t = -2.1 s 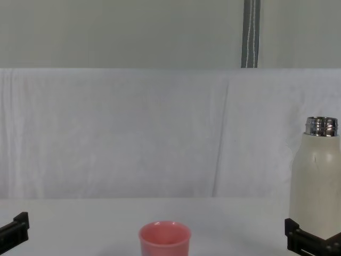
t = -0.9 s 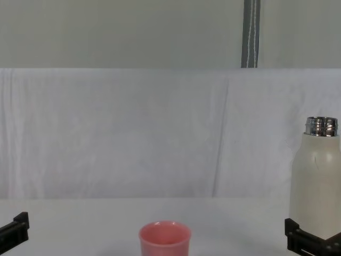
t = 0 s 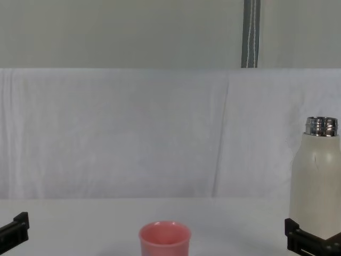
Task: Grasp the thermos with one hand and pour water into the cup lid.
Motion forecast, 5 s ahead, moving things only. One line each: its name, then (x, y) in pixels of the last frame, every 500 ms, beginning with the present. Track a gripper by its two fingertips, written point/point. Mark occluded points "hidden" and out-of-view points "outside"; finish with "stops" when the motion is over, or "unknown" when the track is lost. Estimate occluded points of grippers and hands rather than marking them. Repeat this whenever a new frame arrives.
cream thermos bottle: (315, 198) (315, 198) (315, 198) (315, 198) (315, 198) (316, 198) (314, 197) (311, 197) (311, 197) (309, 186) (304, 173)
robot's right gripper: (286, 219)/outside (289, 218)/outside (301, 208)/outside (301, 195)/outside (300, 186)/outside (296, 182)/outside (291, 180)/(337, 177) (282, 179)/(326, 177) (281, 179)/(325, 176) (283, 179)/(325, 176) (276, 164)/(318, 159)

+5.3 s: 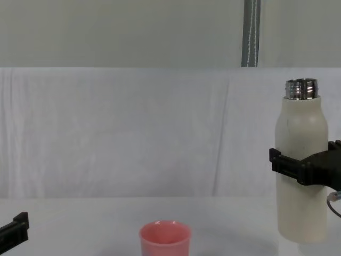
cream thermos bottle: (302, 165) (295, 145) (285, 137) (273, 146) (262, 166) (251, 187) (249, 190) (247, 193) (243, 197) (242, 195) (245, 193)
robot's right gripper: (271, 148)/(312, 140) (265, 140)/(305, 125) (249, 130)/(284, 101) (241, 154)/(267, 114) (237, 188)/(252, 142) (225, 208)/(234, 159) (226, 208)/(233, 160) (225, 213)/(229, 164) (221, 219)/(224, 170) (222, 217)/(223, 168) (225, 213)/(226, 165)

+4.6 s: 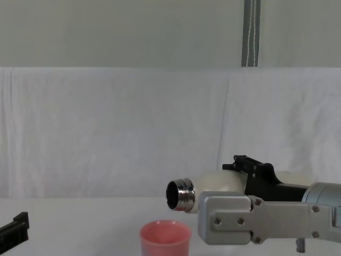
cream thermos bottle: (242, 195) (246, 192) (246, 192) (247, 191) (247, 189) (246, 187) (245, 185) (244, 184) (242, 179) (242, 160) (256, 148)
robot's right gripper: (222, 215)/(224, 167) (225, 212)/(227, 165) (228, 214)/(229, 166) (228, 212)/(228, 165) (229, 210)/(229, 163) (229, 208)/(229, 160) (227, 206)/(227, 158) (227, 206)/(227, 158) (220, 199)/(226, 151) (215, 173)/(230, 126) (224, 151)/(249, 108)

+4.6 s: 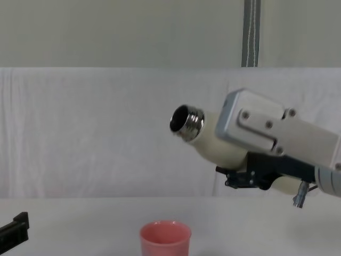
cream thermos bottle: (242, 156) (259, 146) (279, 141) (300, 145) (310, 156) (314, 174) (316, 186) (312, 189) (309, 192) (309, 194) (311, 195)
robot's right gripper: (216, 166)/(233, 119) (227, 148)/(253, 107) (245, 145)/(278, 111) (264, 140)/(302, 115) (280, 147)/(320, 130) (287, 166)/(327, 153) (283, 171)/(323, 163) (279, 172)/(318, 167) (279, 175)/(317, 171) (281, 177)/(319, 174) (282, 178)/(321, 175)

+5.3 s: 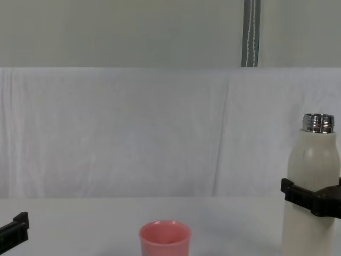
robot's right gripper: (282, 178)/(321, 175) (281, 178)/(319, 175) (280, 179)/(320, 175) (280, 179)/(320, 175) (285, 178)/(326, 174) (289, 178)/(331, 174) (294, 181)/(336, 176) (302, 192)/outside (308, 212)/outside (295, 237)/(340, 223) (281, 249)/(325, 234)

